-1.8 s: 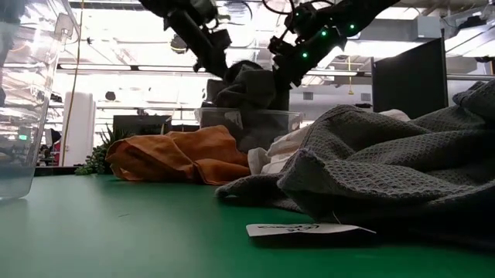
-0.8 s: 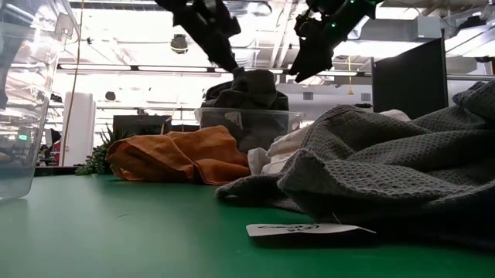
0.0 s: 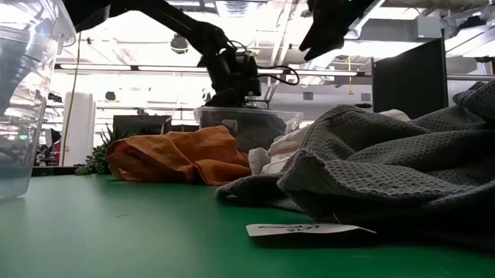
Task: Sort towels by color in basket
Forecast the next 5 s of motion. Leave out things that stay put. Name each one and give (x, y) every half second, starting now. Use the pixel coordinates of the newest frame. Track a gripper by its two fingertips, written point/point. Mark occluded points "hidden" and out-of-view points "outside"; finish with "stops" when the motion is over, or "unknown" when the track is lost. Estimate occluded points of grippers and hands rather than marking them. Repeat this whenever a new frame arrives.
robot's left gripper: (245, 135)/(243, 134) (242, 83)/(240, 81) (226, 120)/(230, 120) (237, 139)/(239, 139) (241, 93)/(238, 95) (265, 112)/(256, 118) (258, 140)/(250, 143) (260, 78)/(254, 81) (258, 127)/(253, 130) (248, 141)/(243, 143) (251, 74)/(246, 76)
robot's right gripper: (298, 51)/(303, 60) (294, 55)/(299, 63) (288, 54)/(292, 64) (287, 51)/(290, 61) (285, 49)/(288, 59) (294, 48)/(297, 59) (311, 16)/(313, 30) (316, 16)/(317, 29) stops

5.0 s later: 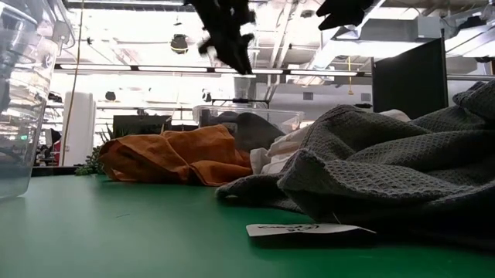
robot's left gripper: (251, 74)/(246, 76) (213, 35)/(199, 27) (136, 39)/(117, 28) (45, 2)/outside outside outside outside outside (3, 64)/outside (19, 9)/outside outside
robot's right gripper: (315, 16)/(317, 30) (302, 71)/(304, 84) (302, 48)/(300, 66) (293, 57)/(291, 74) (284, 55)/(282, 72) (284, 51)/(282, 69) (284, 51)/(282, 69) (284, 51)/(282, 70) (284, 51)/(282, 70) (285, 52)/(282, 71) (310, 67)/(307, 81)

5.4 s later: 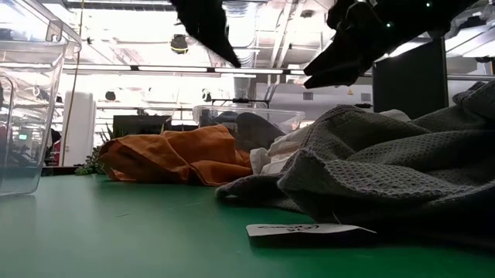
smooth white towel: (309, 153) (309, 153) (309, 153) (309, 153) (309, 153) (309, 153) (309, 145) (304, 125) (291, 105) (289, 101) (275, 83)
cream waffle towel: hidden hidden hidden hidden hidden hidden hidden (343, 117) (328, 96) (327, 93) (316, 77)
robot's left gripper: (242, 66)/(241, 65) (231, 95)/(231, 99) (235, 95)/(236, 99) (255, 72)/(257, 77) (230, 51)/(232, 53) (231, 51)/(233, 53) (230, 52)/(233, 54) (245, 28)/(244, 25) (283, 31)/(288, 28) (292, 42)/(294, 42) outside
robot's right gripper: (306, 71)/(305, 84) (288, 25)/(290, 42) (296, 39)/(300, 53) (316, 103)/(321, 106) (358, 126)/(375, 121) (354, 155)/(368, 154) (343, 146)/(344, 146) (306, 77)/(306, 77) (296, 37)/(296, 37) (297, 33)/(297, 34) (310, 11)/(309, 19)

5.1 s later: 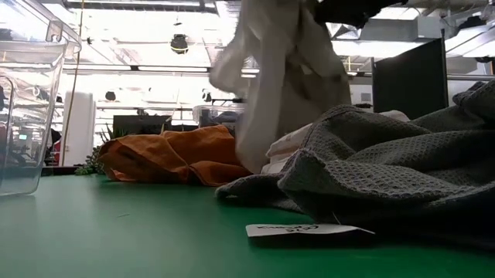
smooth white towel: (272, 79) (225, 37) (200, 92) (194, 112) (180, 133) (167, 153) (164, 158) (164, 158) (150, 83) (135, 12) (47, 22)
cream waffle towel: (314, 74) (271, 42) (252, 81) (242, 88) (247, 117) (251, 146) (252, 151) (252, 151) (230, 136) (223, 164) (223, 164)
robot's left gripper: outside outside outside outside outside (173, 79)/(162, 73) (168, 129)/(149, 127) (155, 126)/(155, 126) outside outside outside
robot's right gripper: (315, 10)/(314, 19) (312, 38)/(315, 43) (306, 40)/(309, 45) (305, 39)/(309, 44) (306, 40)/(309, 44) (306, 39)/(309, 44) (306, 40)/(309, 45) (306, 40)/(309, 44) (306, 39)/(309, 44) (306, 40)/(309, 44) (306, 43)/(310, 47)

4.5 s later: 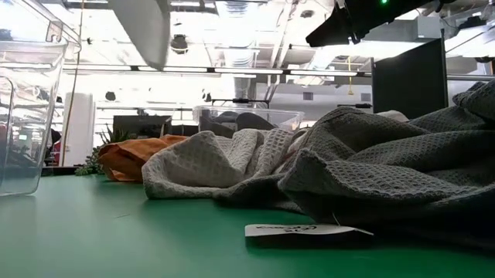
smooth white towel: (135, 12) (47, 22) (27, 62) (24, 81) (22, 93) (21, 101) (19, 101) (18, 102) (16, 103) (17, 103) (14, 114)
robot's left gripper: outside outside outside outside outside outside (6, 18)/outside (2, 41)/outside outside outside outside
robot's right gripper: (306, 40)/(309, 44) (306, 43)/(310, 47) (308, 49)/(312, 53) (307, 46)/(311, 50) (307, 46)/(311, 51) (299, 45)/(302, 52) (290, 19)/(290, 30) outside/(292, 12) outside/(292, 15) stops

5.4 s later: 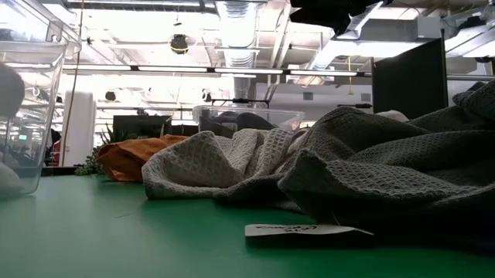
smooth white towel: (8, 130) (6, 137) (5, 144) (5, 160) (5, 176) stops
robot's right gripper: (293, 1)/(292, 16) (293, 1)/(292, 16) (293, 1)/(292, 16) (293, 1)/(292, 16) outside/(291, 15) outside/(291, 15) outside/(292, 15) outside/(292, 15) outside/(293, 15) (296, 22)/(295, 35) (287, 13)/(289, 28)

